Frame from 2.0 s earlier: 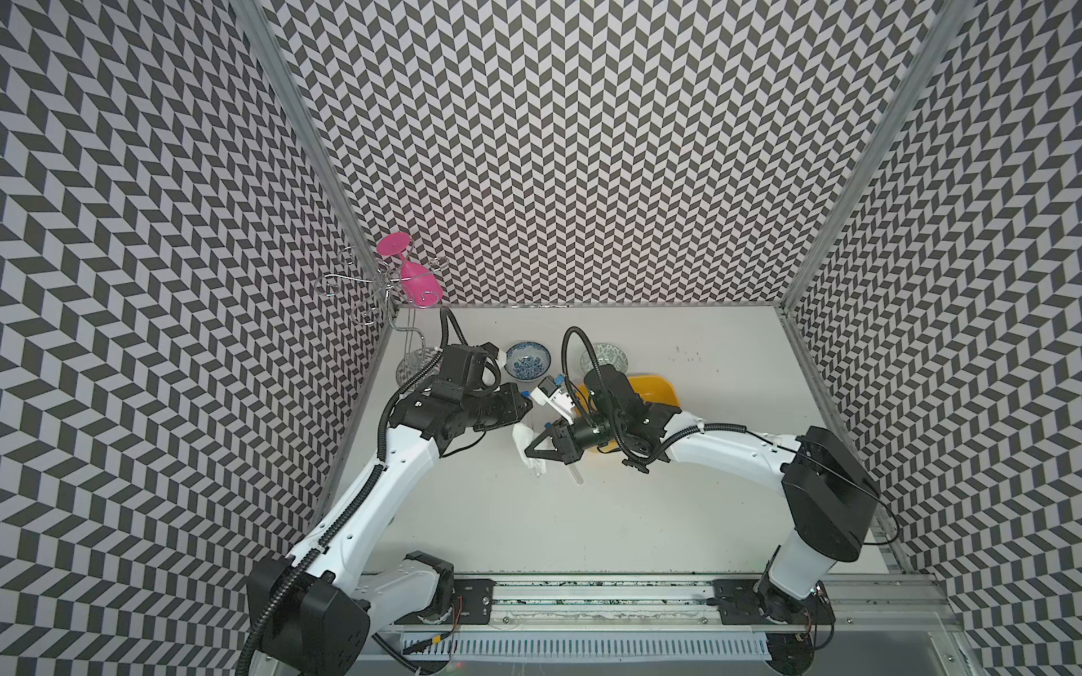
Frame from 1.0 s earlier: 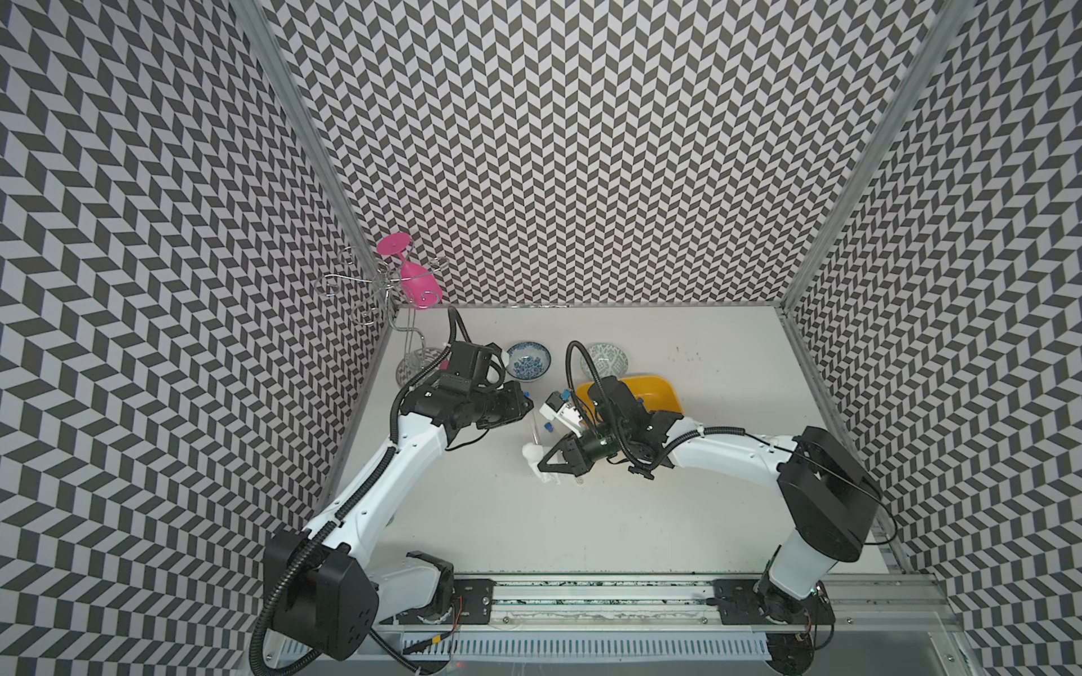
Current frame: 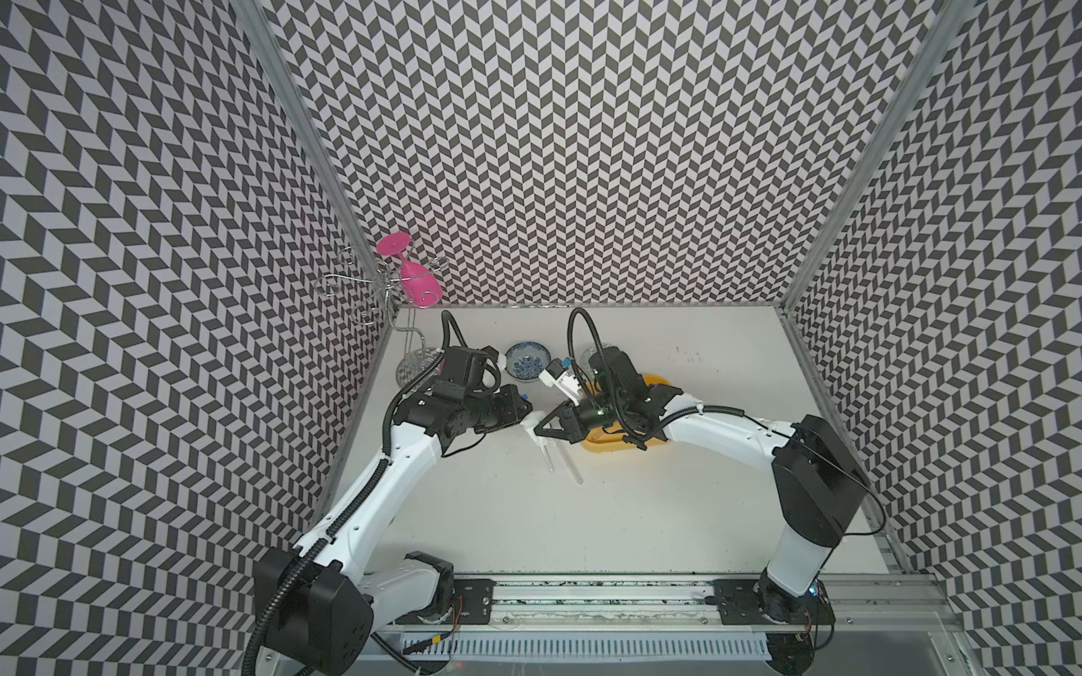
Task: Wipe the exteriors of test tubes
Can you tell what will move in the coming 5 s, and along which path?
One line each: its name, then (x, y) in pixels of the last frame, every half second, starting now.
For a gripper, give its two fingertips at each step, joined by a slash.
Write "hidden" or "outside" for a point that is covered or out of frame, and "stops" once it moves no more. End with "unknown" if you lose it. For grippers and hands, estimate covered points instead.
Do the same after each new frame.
white wipe: (534, 428) (542, 429) (541, 450) (545, 450) (538, 440) (531, 427) (537, 422) (542, 413) (542, 413) (544, 426) (538, 416)
robot's right gripper: (536, 430)/(537, 429) (552, 431)/(552, 431) (545, 463)/(546, 462) (544, 460)/(545, 459) (530, 443)/(530, 442) (525, 419)/(525, 418) (542, 427)/(543, 427) (543, 417)/(544, 416) (540, 417)/(540, 416) (552, 449)/(552, 449) (541, 420)/(541, 419)

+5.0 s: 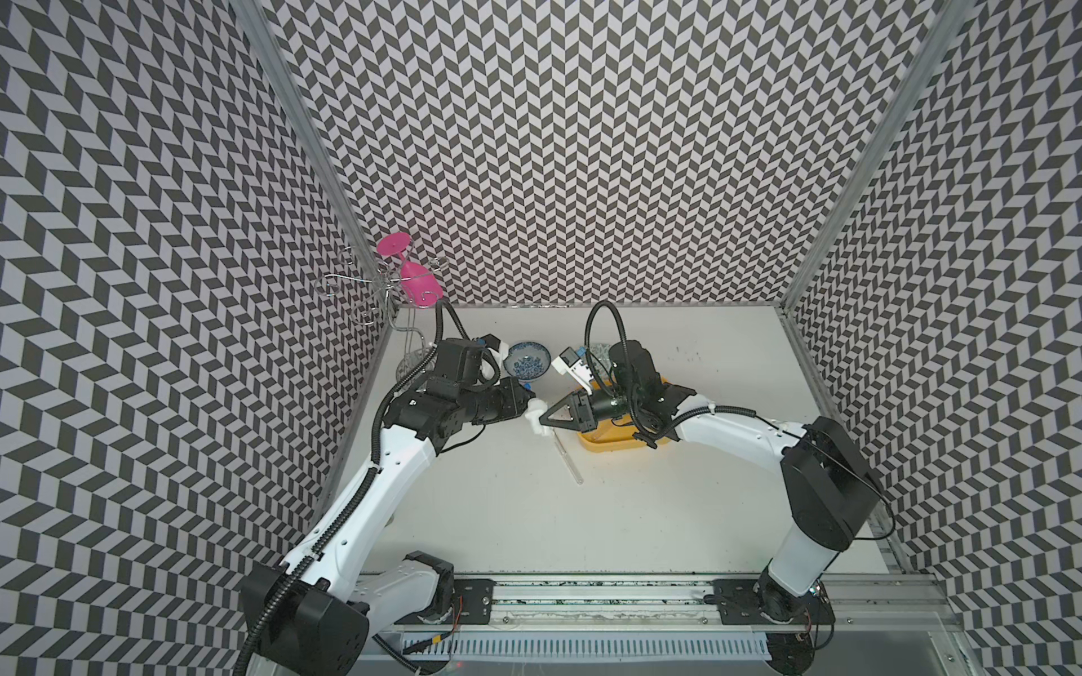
white wipe: (538, 416) (544, 404) (548, 403) (548, 422) (553, 434) (561, 452) (553, 476) (554, 473) (558, 466) (559, 479) (561, 487)
blue-capped test tube: (544, 417) (546, 415) (546, 414) (547, 413) (528, 416) (489, 432) (464, 482) (445, 507) (434, 499) hidden hidden
robot's left gripper: (530, 398)/(535, 397) (530, 401)/(535, 400) (530, 400)/(536, 399) (530, 400)/(536, 399) (492, 416)/(521, 405) (455, 428)/(484, 410) (435, 497)/(473, 469) (436, 522)/(457, 490) (436, 496)/(454, 469) (430, 524)/(437, 500) (427, 550)/(424, 520)
robot's right gripper: (541, 420)/(541, 419) (549, 404)/(550, 404) (547, 408)/(547, 408) (547, 433)/(547, 433) (553, 439)/(553, 439) (561, 465)/(561, 465) (560, 488)/(570, 482) (554, 483)/(563, 475) (555, 469)/(569, 458) (546, 481)/(560, 469) (550, 476)/(563, 465)

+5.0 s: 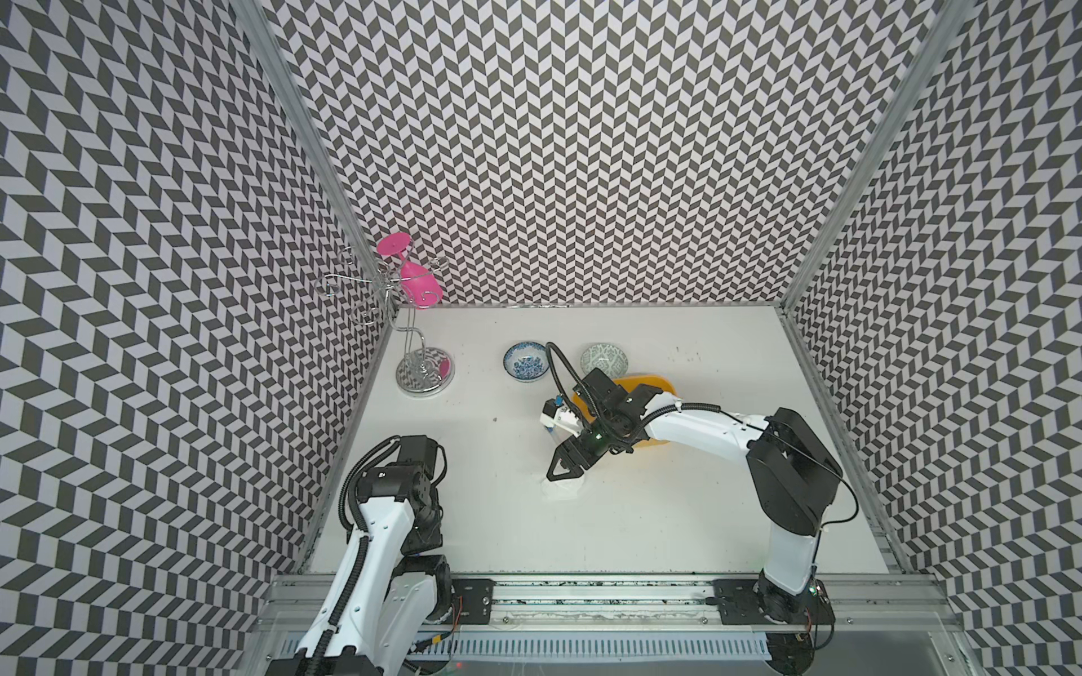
robot's left gripper: (427, 550)/(424, 520) (419, 551)/(413, 524) (393, 499)/(394, 472) (395, 544)/(394, 519) (404, 564)/(397, 515) (408, 550)/(403, 528) (414, 547)/(413, 538) (409, 532)/(409, 530) (406, 500)/(407, 495) (403, 527)/(409, 500) (412, 553)/(411, 521)
robot's right gripper: (550, 476)/(563, 465) (553, 476)/(566, 467) (553, 479)/(566, 471) (551, 474)/(562, 466) (562, 466)/(573, 461) (564, 460)/(574, 455) (566, 462)/(576, 457) (570, 464)/(581, 459) (572, 464)/(584, 460) (571, 465)/(584, 462) (566, 470)/(579, 469)

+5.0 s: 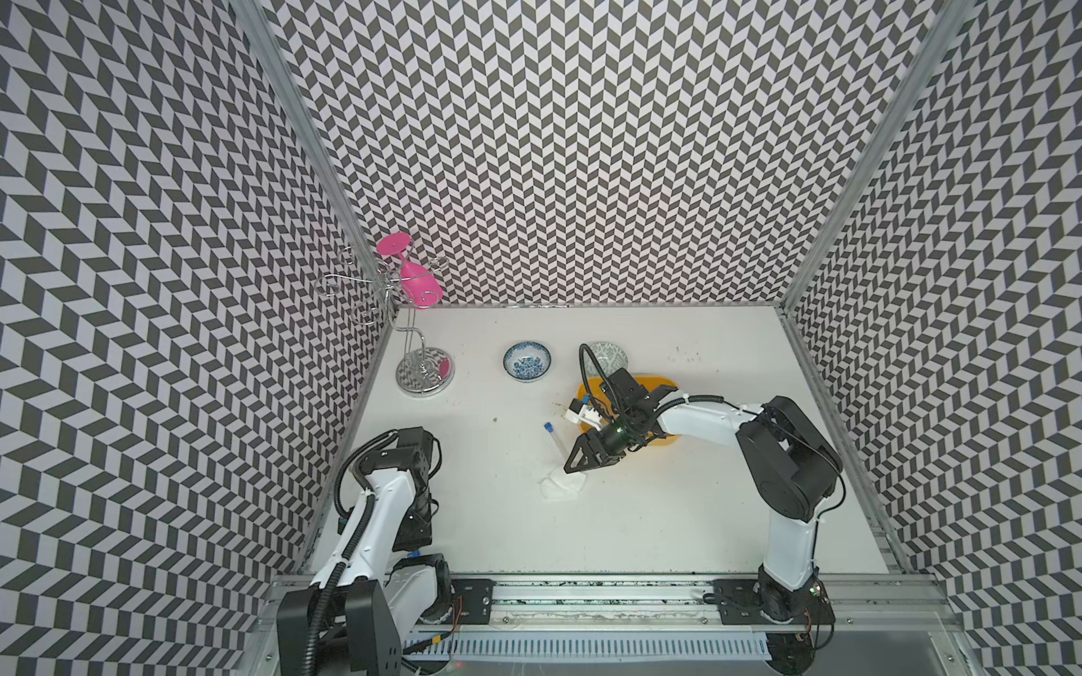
blue-capped test tube: hidden (418, 505) hidden hidden hidden (390, 536) (386, 527) (402, 497) (441, 479) (497, 426) (586, 391)
robot's left gripper: (412, 553)/(411, 521) (402, 557)/(399, 528) (369, 572)/(361, 546) (355, 599)/(331, 553) (373, 596)/(359, 557) (366, 579)/(359, 563) (358, 570)/(357, 562) (380, 514)/(380, 505) (417, 484)/(419, 476) (490, 423)/(494, 415) (587, 378)/(592, 372)
robot's right gripper: (566, 470)/(579, 469) (565, 475)/(578, 474) (567, 478)/(580, 478) (568, 488)/(582, 487) (564, 490)/(578, 488) (565, 490)/(579, 487) (564, 492)/(578, 488) (561, 484)/(575, 480) (564, 455)/(578, 451) (601, 407)/(616, 408) (648, 393)/(665, 400)

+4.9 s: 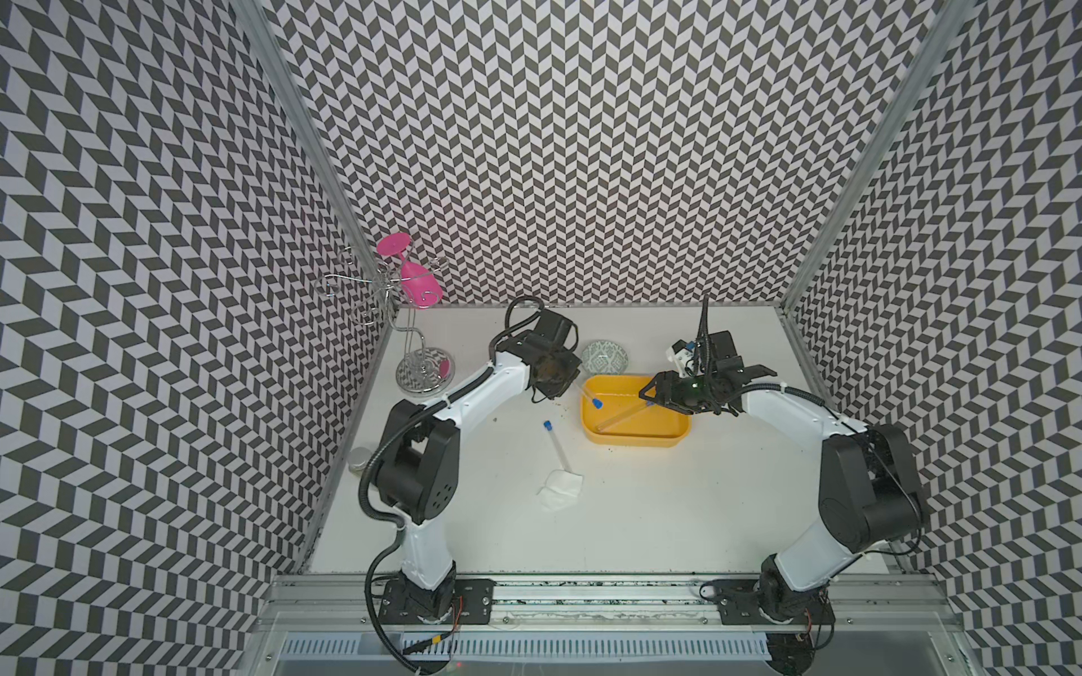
blue-capped test tube: (571, 389) (642, 401) (635, 398) stops
blue-capped test tube: (560, 453) (560, 453) (560, 453) (560, 453) (560, 453) (560, 453) (560, 453) (560, 453) (550, 444) (527, 420) (498, 430)
robot's left gripper: (570, 380)/(575, 374) (636, 386)/(641, 379) (634, 395)/(653, 371) (557, 355)/(580, 332) (533, 421)/(558, 406) (539, 427)/(560, 416) (546, 430)/(563, 422) (549, 432)/(558, 428) (541, 426)/(547, 424) (516, 381)/(521, 378) (470, 405)/(475, 402)
robot's right gripper: (640, 394)/(656, 401) (670, 394)/(688, 403) (671, 395)/(689, 404) (627, 411)/(647, 412) (624, 425)/(643, 425) (627, 432)/(647, 432) (629, 436)/(649, 438) (628, 436)/(648, 437) (612, 438)/(632, 437) (573, 450)/(593, 444) (542, 495)/(562, 483)

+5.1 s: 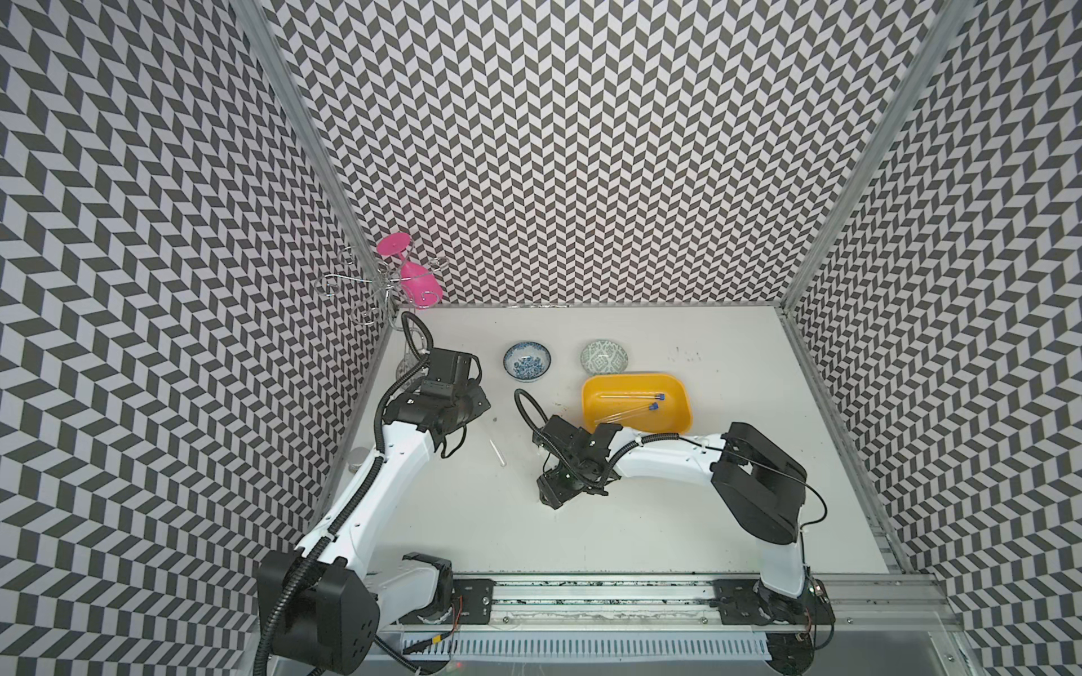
white wipe: (553, 492) (548, 490) (539, 450) (527, 452) (525, 434) (520, 423) (525, 435) (532, 435) (532, 424) (537, 433) (548, 456)
blue-capped test tube: (490, 436) (487, 439) (494, 444) (514, 444) (518, 443) (520, 440) (526, 435) stops
robot's left gripper: (468, 404)/(473, 401) (465, 408)/(471, 405) (478, 408)/(483, 405) (509, 406)/(514, 404) stops
robot's right gripper: (543, 498)/(564, 485) (549, 483)/(551, 482) (542, 457)/(543, 456) (523, 458)/(523, 458) (527, 445)/(527, 445) (517, 429)/(517, 429) (523, 440)/(523, 439) (537, 441)/(537, 441) (523, 421)/(523, 421) (531, 436)/(532, 436) (539, 449)/(539, 449)

